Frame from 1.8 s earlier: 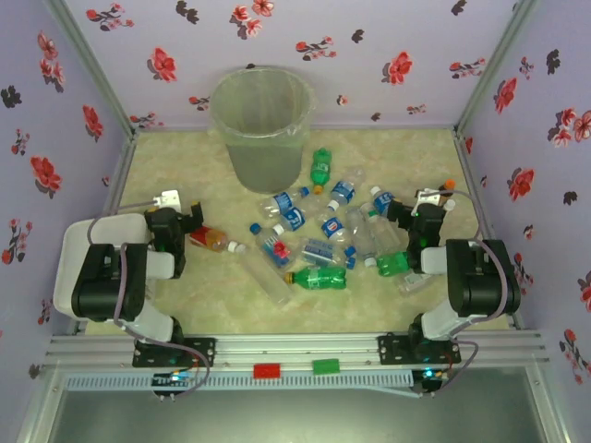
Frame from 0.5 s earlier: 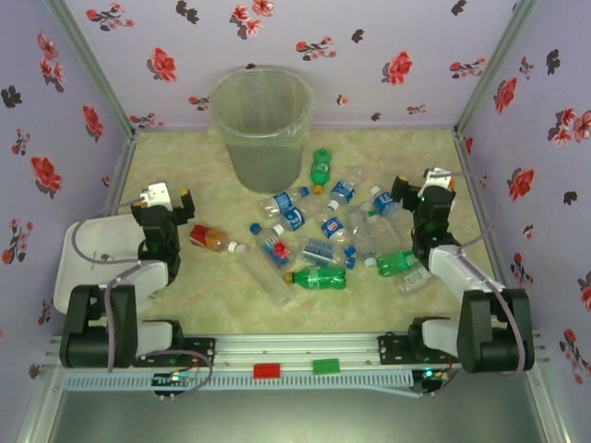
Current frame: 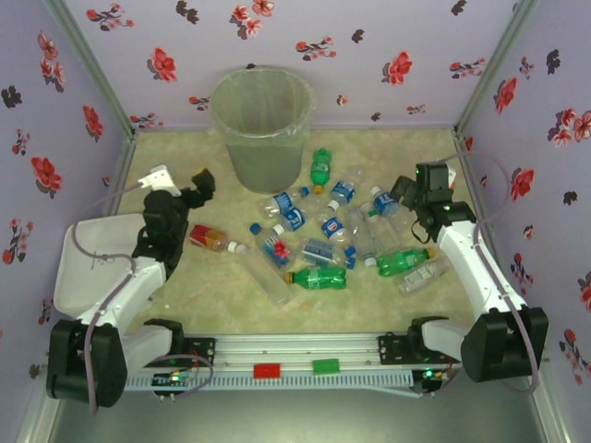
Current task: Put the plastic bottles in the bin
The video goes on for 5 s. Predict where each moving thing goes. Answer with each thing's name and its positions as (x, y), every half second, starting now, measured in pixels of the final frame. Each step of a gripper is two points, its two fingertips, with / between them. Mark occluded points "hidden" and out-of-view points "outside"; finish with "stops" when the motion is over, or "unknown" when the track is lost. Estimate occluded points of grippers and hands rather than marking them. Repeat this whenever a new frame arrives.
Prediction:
clear bottle with white label: (424, 275) (424, 275) (428, 271) (432, 266) (421, 217) (386, 131) (344, 130) (302, 128) (268, 127) hidden hidden
robot's left gripper: (173, 180)/(203, 169) (223, 189)/(252, 185) (221, 188)/(251, 185) (220, 188)/(250, 185) (200, 194)/(226, 182) (184, 204)/(206, 186) (177, 207)/(200, 187) (174, 204)/(198, 185) (174, 211)/(198, 192) (188, 233)/(212, 209) (194, 246)/(214, 220)
robot's right gripper: (404, 188)/(435, 204) (422, 244)/(444, 261) (418, 266)/(433, 285) (413, 270)/(424, 286) (425, 224)/(437, 239) (365, 114)/(382, 123) (275, 79)/(291, 83) (254, 97)/(276, 100) (260, 84)/(291, 86) (314, 120)/(351, 119) (356, 166)/(391, 171)

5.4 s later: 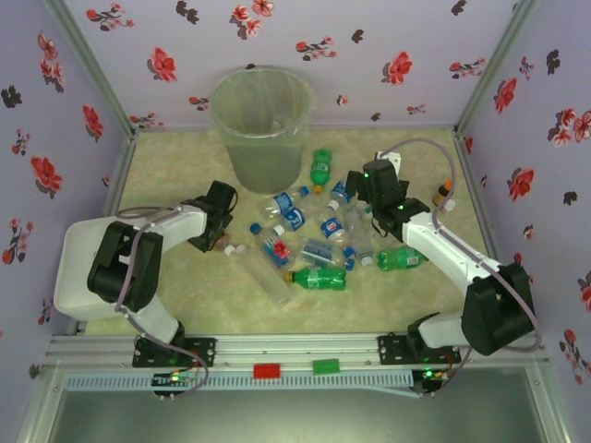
amber bottle with red label: (211, 239) (201, 211) (186, 149) (206, 90) hidden hidden hidden hidden hidden hidden hidden
green bottle with yellow cap: (404, 258) (404, 258) (404, 258) (404, 258) (404, 258) (404, 258) (404, 258) (404, 258) (404, 258) (407, 256) (406, 242)
robot's left gripper: (202, 241)/(217, 221) (194, 232)/(203, 218) (169, 154)/(181, 143) (190, 62)/(204, 54) (235, 77)/(249, 74) (239, 91)/(265, 86) (221, 81)/(255, 75) (210, 154)/(242, 152) (228, 189)/(254, 181) stops
robot's right gripper: (358, 177)/(392, 183) (357, 177)/(391, 184) (357, 176)/(390, 183) (355, 183)/(388, 190) (354, 184)/(387, 191) (355, 184)/(388, 191) (365, 186)/(398, 196) (399, 208)/(429, 229) (400, 244)/(419, 272) (399, 250)/(409, 270) (404, 243)/(412, 255)

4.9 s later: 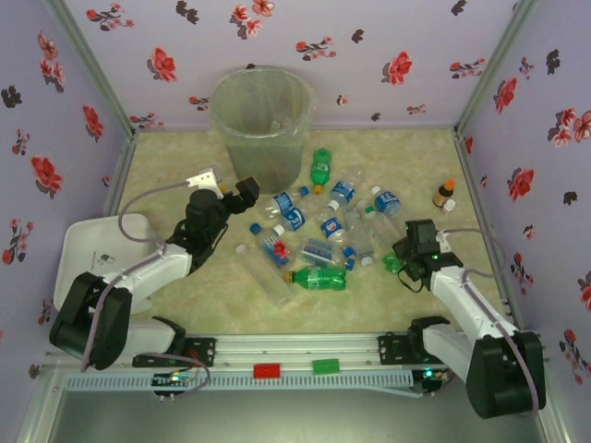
green bottle with yellow cap: (409, 255) (388, 162) (322, 85) (282, 81) hidden hidden hidden hidden hidden hidden hidden
tall clear bottle with white cap: (265, 276) (265, 276) (265, 276) (265, 276) (265, 276) (265, 276) (265, 276) (265, 276) (262, 274) (240, 265) (219, 257)
robot's left gripper: (226, 187)/(252, 178) (214, 187)/(241, 177) (201, 194)/(227, 180) (201, 199)/(228, 186) (199, 202)/(226, 189) (200, 206)/(227, 194) (223, 235)/(253, 228) (237, 271)/(268, 266) (239, 274)/(270, 265) (224, 275)/(248, 266) (216, 260)/(231, 253)
robot's right gripper: (403, 248)/(410, 260) (382, 158)/(394, 166) (310, 81)/(324, 85) (267, 82)/(280, 83) (255, 94)/(276, 93) (260, 87)/(288, 85) (302, 127)/(336, 126) (326, 176)/(359, 180) stops

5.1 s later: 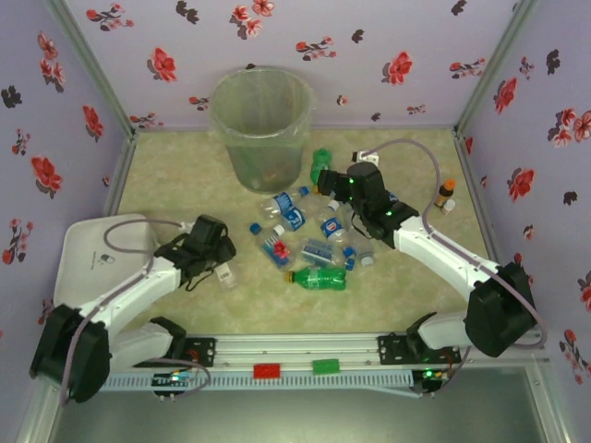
tall clear bottle with white cap: (216, 256) (176, 176) (186, 83) (227, 66) (260, 88) hidden hidden hidden hidden hidden hidden
robot's left gripper: (212, 256)/(227, 248) (170, 176)/(185, 166) (177, 70)/(196, 65) (222, 58)/(239, 58) (256, 83)/(272, 86) (254, 90)/(280, 95) (225, 84)/(259, 91) (209, 163)/(239, 159) (216, 196)/(240, 183) (218, 191)/(241, 178) (218, 191)/(241, 178)
robot's right gripper: (327, 174)/(359, 180) (324, 182)/(355, 188) (324, 187)/(355, 193) (330, 190)/(362, 195) (333, 192)/(365, 198) (341, 193)/(373, 199) (367, 188)/(401, 193) (379, 196)/(413, 195) (384, 199)/(412, 199) (384, 205)/(407, 205) (386, 205)/(406, 205)

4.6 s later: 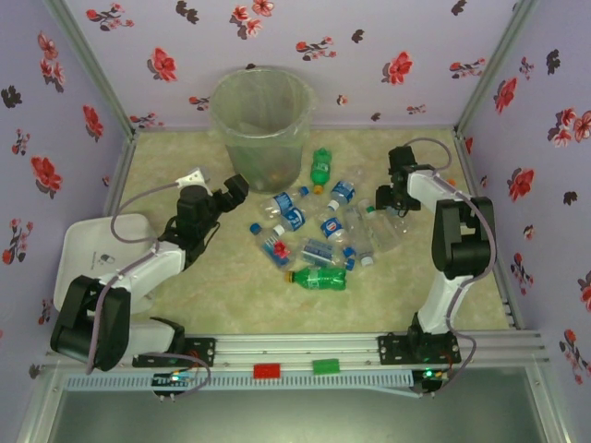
clear bottle with blue label: (393, 211) (395, 211) (397, 199) (350, 138) (303, 77) (265, 91) hidden hidden hidden hidden hidden
robot's left gripper: (218, 191)/(241, 178) (218, 191)/(241, 178) (217, 190)/(241, 177) (202, 197)/(223, 181) (193, 207)/(213, 189) (189, 210)/(210, 193) (188, 211)/(210, 195) (205, 207)/(228, 196) (273, 190)/(296, 187) (317, 168)/(342, 170) (316, 164)/(340, 168)
robot's right gripper: (384, 205)/(407, 206) (387, 205)/(405, 205) (390, 195)/(406, 195) (366, 144)/(381, 147) (296, 73)/(308, 74) (260, 90)/(273, 90) (253, 92)/(277, 90) (273, 89)/(306, 85) (333, 153)/(367, 154) (385, 188)/(416, 201) (387, 189)/(418, 202)

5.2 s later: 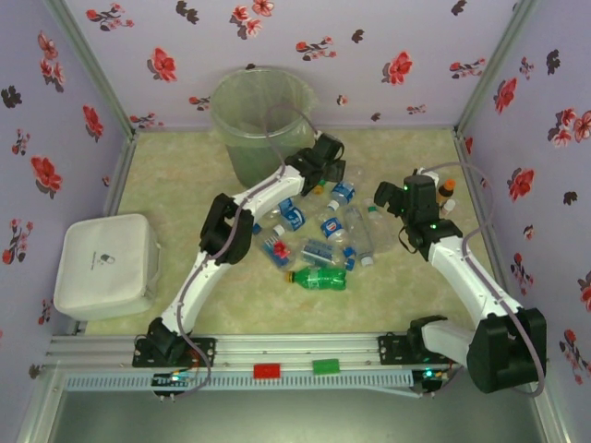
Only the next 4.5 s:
green bottle with yellow cap: (320, 170) (320, 170) (320, 170) (319, 173) (322, 153) (301, 126) (274, 96) (256, 82) (262, 114) hidden
robot's left gripper: (312, 163)/(335, 167) (307, 171)/(327, 175) (309, 171)/(325, 174) (309, 174)/(323, 177) (311, 154)/(326, 155) (315, 145)/(329, 147) (267, 101)/(283, 102) (246, 87)/(262, 87) (247, 106)/(272, 107) (241, 106)/(274, 108)
robot's right gripper: (387, 189)/(418, 202) (388, 190)/(419, 203) (390, 188)/(422, 202) (390, 188)/(422, 201) (384, 188)/(414, 201) (379, 185)/(408, 198) (377, 185)/(406, 198) (377, 185)/(406, 198) (379, 185)/(408, 198) (376, 191)/(406, 203)

